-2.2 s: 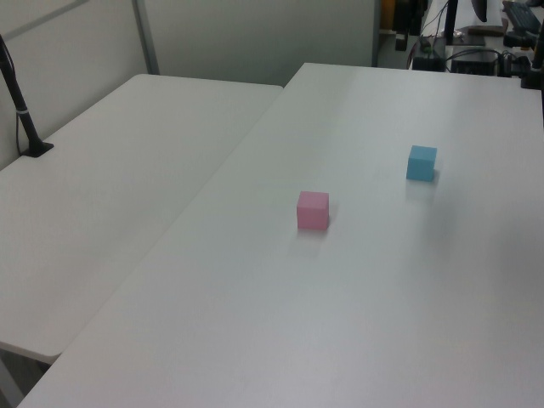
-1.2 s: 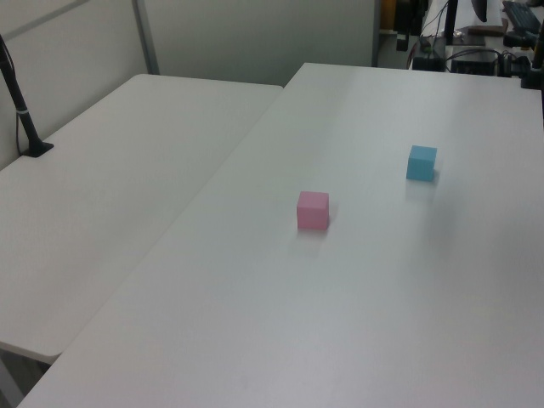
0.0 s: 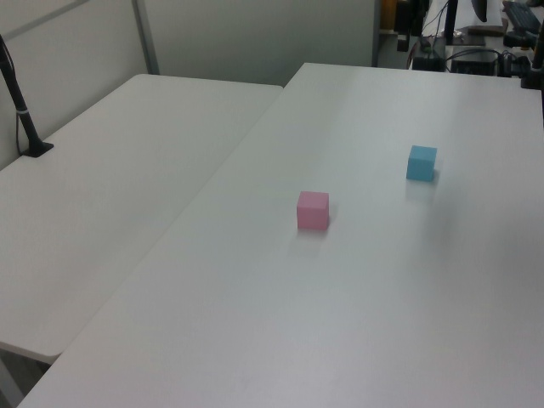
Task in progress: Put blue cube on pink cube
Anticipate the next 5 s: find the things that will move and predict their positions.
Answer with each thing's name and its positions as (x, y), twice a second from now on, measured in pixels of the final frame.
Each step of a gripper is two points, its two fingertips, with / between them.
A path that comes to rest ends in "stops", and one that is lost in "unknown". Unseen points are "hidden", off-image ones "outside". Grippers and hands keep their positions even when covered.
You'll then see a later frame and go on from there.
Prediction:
blue cube: (422, 163) (422, 163) (422, 163) (422, 163) (422, 163) (422, 163) (422, 163) (422, 163) (422, 163) (422, 155) (416, 114)
gripper: (415, 38)/(402, 53) (418, 40)/(405, 55) (425, 43)/(413, 58) (430, 40)/(420, 54) (426, 44)/(416, 59) (423, 95)/(413, 112) (429, 123)/(420, 142) (429, 143)/(421, 162) (429, 149)/(422, 166) (427, 153)/(421, 165) (421, 111)/(414, 123)

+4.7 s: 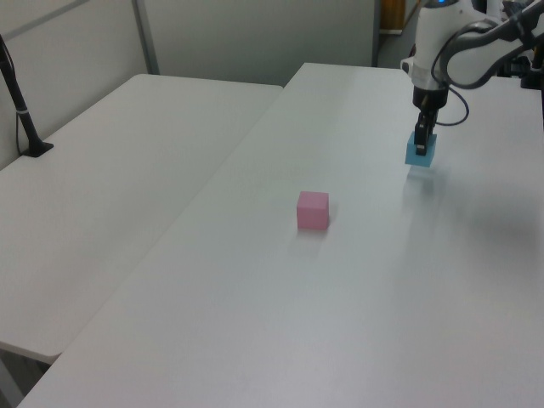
blue cube: (421, 150) (413, 102) (396, 93) (356, 120) (324, 143) (314, 137) (315, 152) (320, 174) (317, 186) (314, 187) (312, 189)
gripper: (427, 144)/(421, 156) (420, 94)/(413, 105) (407, 85)/(402, 95) (363, 115)/(357, 126) (331, 139)/(325, 151) (319, 128)/(313, 140) (318, 142)/(312, 155) (326, 163)/(321, 178) (324, 179)/(318, 195) (321, 180)/(315, 195) (320, 176)/(312, 194)

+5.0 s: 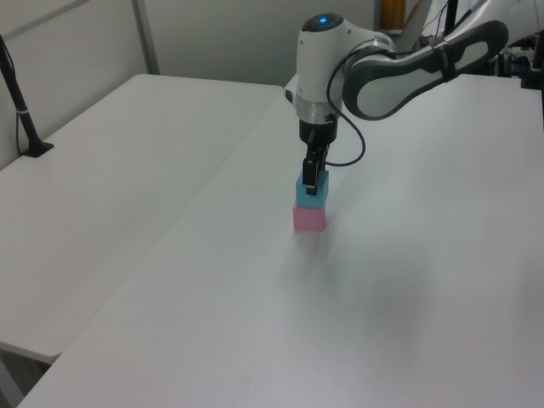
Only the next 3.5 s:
gripper: (320, 174)/(312, 195) (318, 172)/(309, 197) (364, 92)/(342, 111) (415, 33)/(391, 46) (417, 29)/(399, 41) (418, 25)/(401, 37) (430, 12)/(412, 23) (427, 16)/(409, 26)

